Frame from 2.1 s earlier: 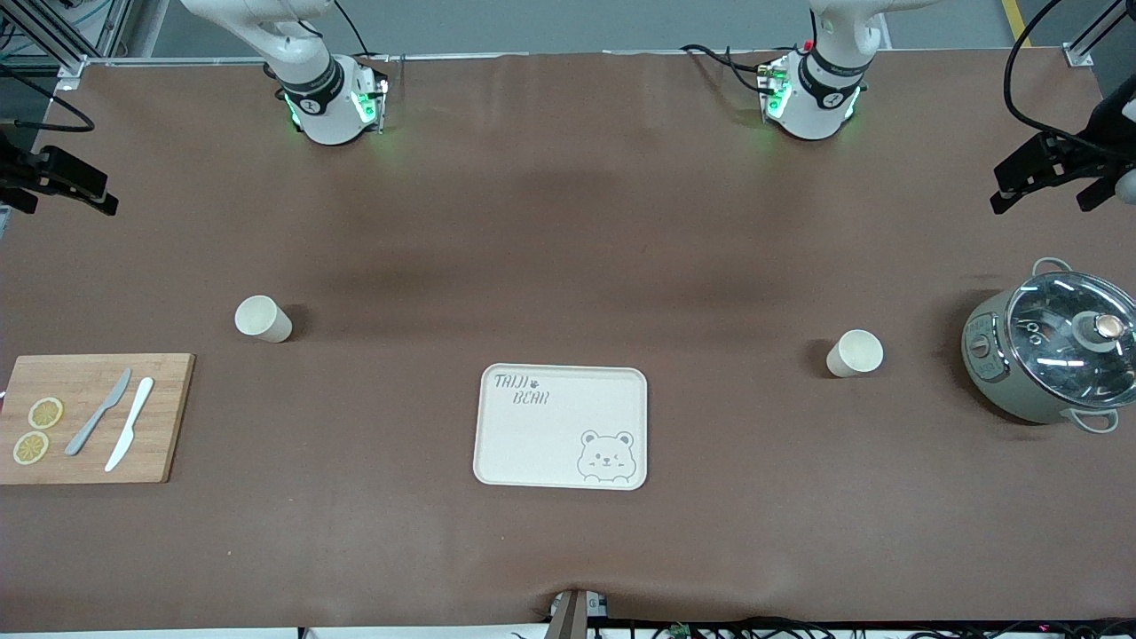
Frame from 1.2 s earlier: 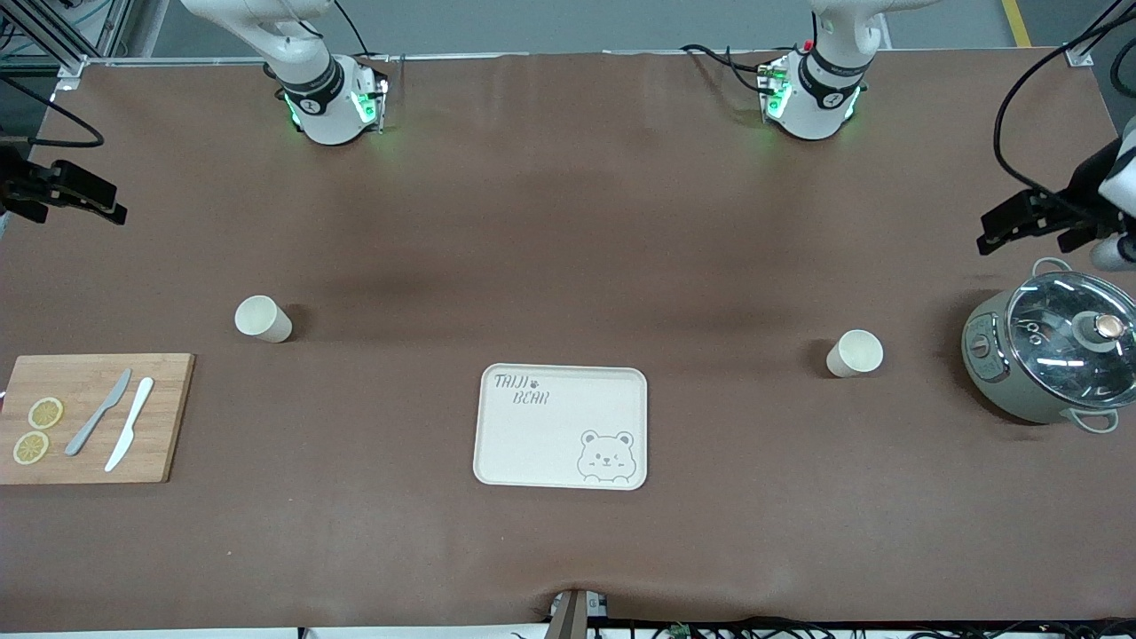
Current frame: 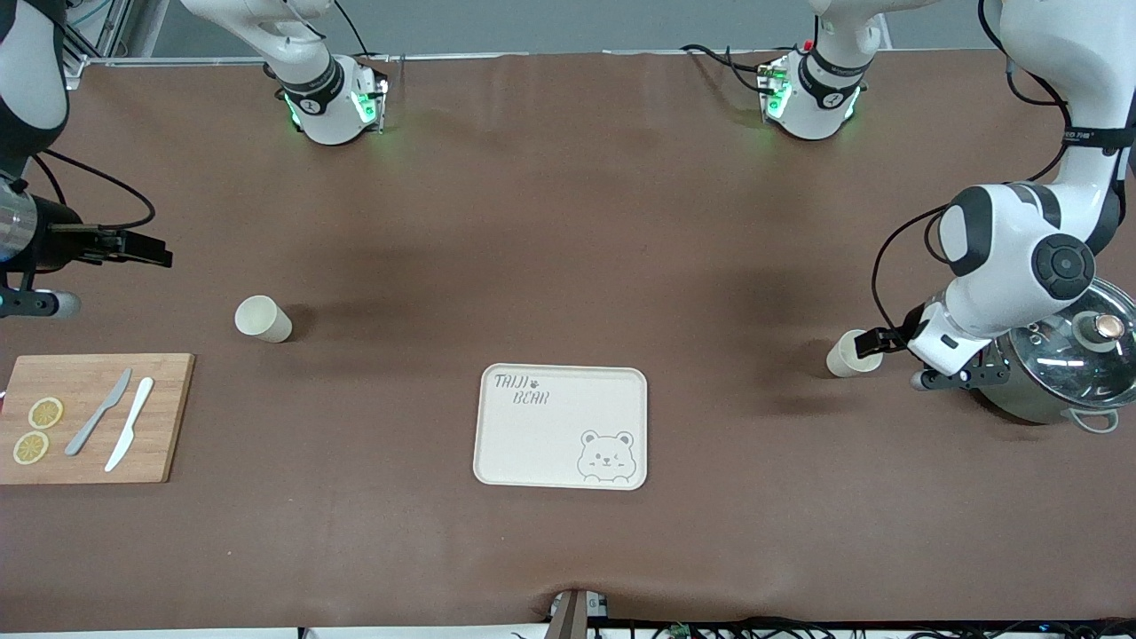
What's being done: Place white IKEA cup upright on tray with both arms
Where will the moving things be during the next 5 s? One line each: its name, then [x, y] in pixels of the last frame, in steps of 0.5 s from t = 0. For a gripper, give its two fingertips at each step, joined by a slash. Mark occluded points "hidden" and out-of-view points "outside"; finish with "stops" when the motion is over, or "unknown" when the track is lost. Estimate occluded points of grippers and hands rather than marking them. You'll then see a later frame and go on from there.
white cup: [263, 319] [263, 319] [263, 319] [263, 319] [263, 319] [263, 319] [258, 317] [277, 319] [351, 342] [426, 368] [493, 391]
white cup: [854, 353] [854, 353] [836, 363] [819, 372] [748, 393] [656, 397] [613, 392] stops
robot's left gripper: [861, 354]/[910, 350] [861, 351]/[895, 347] [869, 352]/[875, 351] [848, 368]/[850, 368] [767, 393]/[769, 392] [664, 394]/[665, 394] [624, 386]/[626, 385] [620, 413]/[652, 396] [736, 415]/[782, 382] [872, 397]/[921, 361] [941, 353]/[999, 325]
robot's right gripper: [105, 258]/[169, 260] [132, 282]/[187, 288] [179, 301]/[228, 306] [197, 307]/[244, 313] [209, 311]/[252, 317] [233, 317]/[251, 319] [243, 313]/[244, 313] [243, 313]/[244, 313] [342, 334]/[344, 335] [428, 357]/[429, 359] [485, 383]/[487, 384]

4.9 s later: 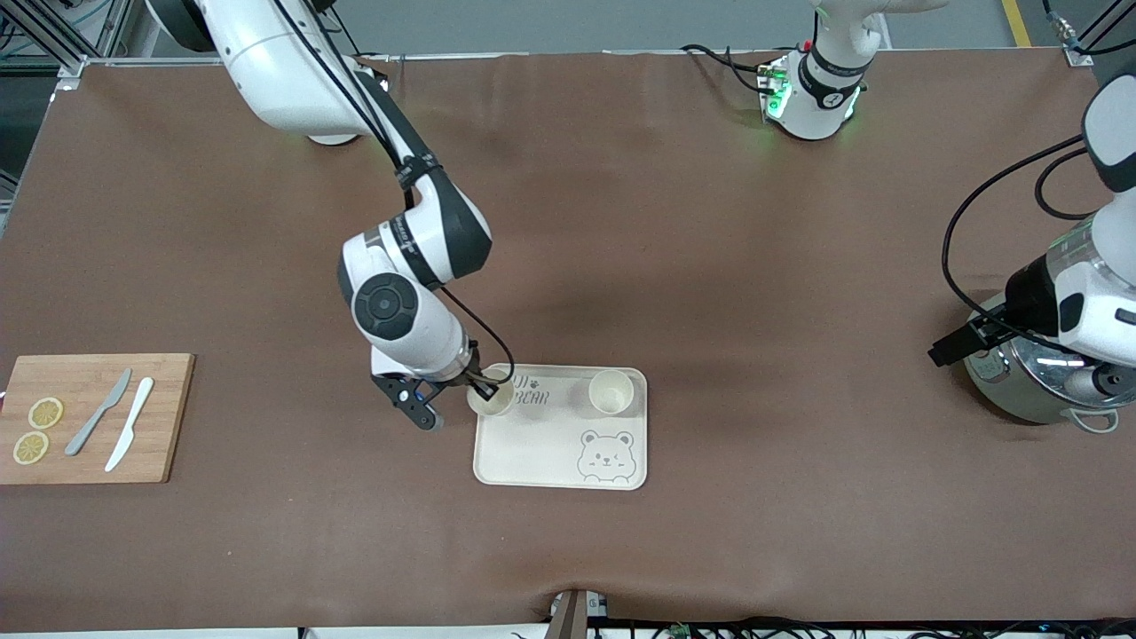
robot's left gripper: [938, 358]/[995, 329] [994, 322]/[1059, 300] [1025, 294]/[1101, 284] [1042, 259]/[1124, 253] [1037, 207]/[1120, 205] [1007, 196]/[1088, 195] [1012, 197]/[1092, 195] [1017, 198]/[1098, 196] [1013, 199]/[1094, 197] [997, 201]/[1077, 200] [998, 200]/[1079, 198]
robot's right gripper: [480, 380]/[481, 382] [499, 383]/[500, 384] [492, 385]/[501, 393] [476, 370]/[509, 401] [423, 341]/[464, 379] [319, 303]/[366, 338] [207, 268]/[263, 289] [72, 251]/[139, 254] [31, 212]/[106, 206] [30, 200]/[106, 194] [30, 200]/[106, 194]

